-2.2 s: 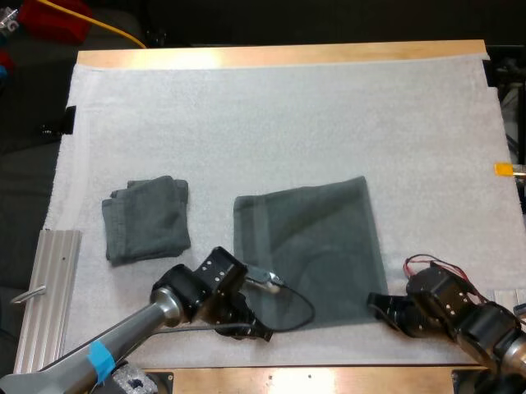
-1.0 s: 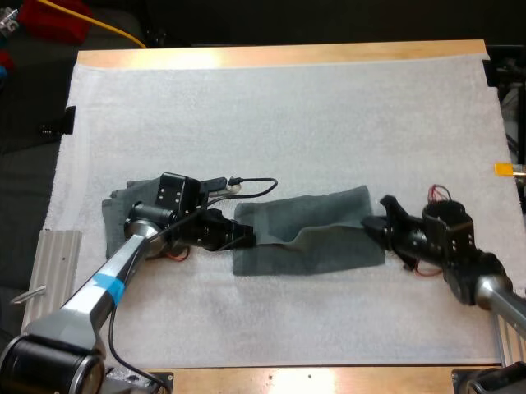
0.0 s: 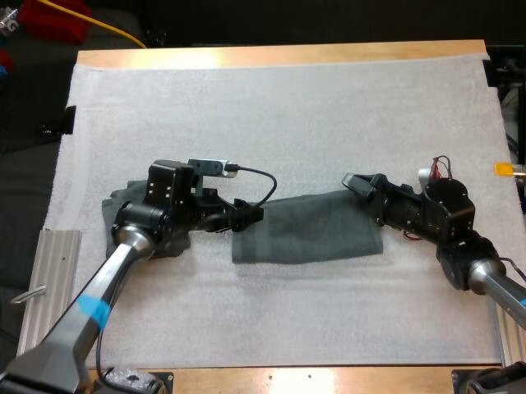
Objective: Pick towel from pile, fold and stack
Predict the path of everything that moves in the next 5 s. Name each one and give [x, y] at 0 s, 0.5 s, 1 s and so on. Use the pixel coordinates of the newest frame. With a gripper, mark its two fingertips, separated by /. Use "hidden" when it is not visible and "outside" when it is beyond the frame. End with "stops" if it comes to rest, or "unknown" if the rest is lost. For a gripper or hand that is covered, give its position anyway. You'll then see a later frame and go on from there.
dark grey towel: [307, 227] [307, 227] [307, 227] [307, 227] [307, 227] [307, 227] [307, 227] [307, 227] [304, 229] [317, 230] [349, 230]
robot's left gripper: [245, 209]/[269, 207] [231, 223]/[257, 224] [207, 261]/[232, 270] [198, 251]/[226, 260] [198, 249]/[226, 258] [198, 250]/[226, 258] [198, 250]/[226, 258] [200, 251]/[227, 260] [203, 252]/[229, 262] [209, 266]/[235, 277] [215, 277]/[238, 288]
robot's right gripper: [348, 179]/[363, 188] [357, 212]/[378, 217] [376, 244]/[401, 245] [387, 237]/[416, 235] [389, 213]/[418, 211] [380, 220]/[400, 220] [375, 219]/[394, 223] [352, 224]/[372, 227] [354, 232]/[360, 234] [378, 230]/[379, 230] [416, 231]/[417, 231]

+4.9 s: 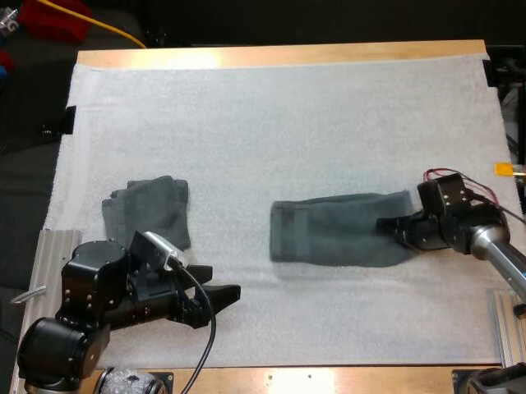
dark grey towel: [344, 231] [370, 226] [358, 229] [344, 229] [335, 229] stops
robot's right gripper: [408, 232]/[409, 232] [430, 223]/[431, 222] [395, 230]/[396, 230] [350, 228]/[351, 228] [330, 231]/[331, 231] [314, 231]/[328, 232] [292, 228]/[311, 227] [296, 249]/[317, 250] [308, 231]/[331, 230] [330, 246]/[363, 234] [355, 272]/[391, 251]

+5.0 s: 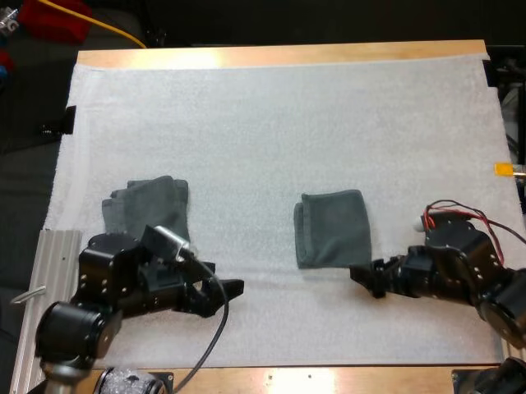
dark grey towel: [332, 230] [332, 230] [332, 230] [332, 230] [332, 230] [332, 230] [332, 230] [338, 230] [343, 229] [332, 231] [301, 226]
robot's left gripper: [219, 272]/[243, 281] [230, 247]/[254, 246] [260, 240]/[286, 237] [282, 246]/[308, 237] [291, 241]/[317, 229] [296, 242]/[321, 228] [303, 250]/[327, 234] [329, 253]/[354, 236] [339, 248]/[347, 243] [333, 244]/[336, 243] [300, 237]/[303, 237]
robot's right gripper: [355, 272]/[391, 251] [361, 276]/[397, 254] [361, 276]/[397, 254] [361, 276]/[397, 254] [361, 276]/[397, 254] [361, 278]/[398, 256] [361, 278]/[398, 256] [361, 278]/[398, 256] [361, 278]/[397, 256] [350, 264]/[385, 242] [346, 254]/[380, 234]

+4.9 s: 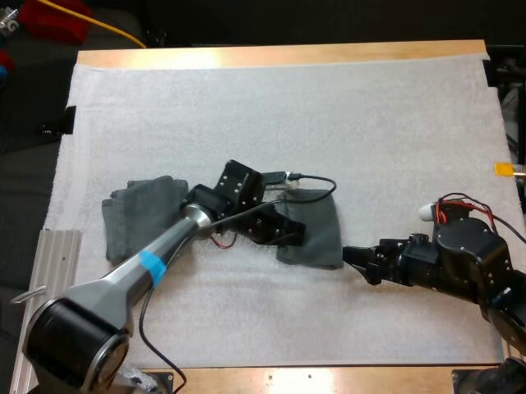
dark grey towel: [309, 228] [269, 218] [229, 209] [186, 200] [163, 202] [155, 207] [150, 211] [150, 211] [150, 211] [151, 213] [153, 217]
robot's left gripper: [307, 239]/[310, 238] [273, 230]/[276, 229] [231, 209]/[234, 209] [186, 203]/[189, 203] [165, 204]/[169, 203] [142, 212]/[151, 210] [93, 224]/[129, 216] [116, 204]/[152, 198] [134, 196]/[170, 193] [143, 215]/[178, 212] [148, 230]/[181, 228]

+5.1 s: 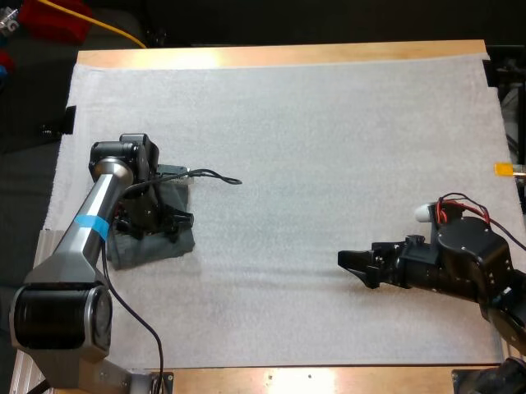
robot's left gripper: [148, 230]/[181, 228] [144, 223]/[178, 222] [143, 203]/[177, 201] [147, 183]/[180, 182] [155, 188]/[187, 186] [148, 177]/[182, 175] [136, 161]/[173, 159] [124, 177]/[164, 176] [133, 188]/[174, 192] [128, 214]/[169, 218] [114, 250]/[157, 255]
robot's right gripper: [341, 259]/[373, 237] [341, 259]/[373, 237] [341, 259]/[373, 237] [341, 259]/[373, 237] [341, 259]/[373, 238] [342, 258]/[374, 237] [344, 255]/[378, 232] [363, 246]/[402, 218] [426, 233]/[472, 211] [462, 231]/[511, 206] [471, 248]/outside

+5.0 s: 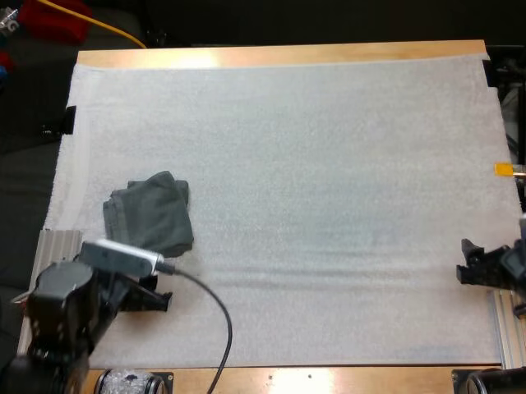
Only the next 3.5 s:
robot's left gripper: [114, 250]/[157, 255] [96, 292]/[141, 299] [95, 325]/[140, 334] [93, 319]/[139, 330] [116, 286]/[158, 295] [124, 280]/[165, 288] stops
robot's right gripper: [471, 248]/outside [493, 269]/outside [510, 296]/outside [508, 293]/outside [475, 278]/outside [464, 284]/[519, 276] stops

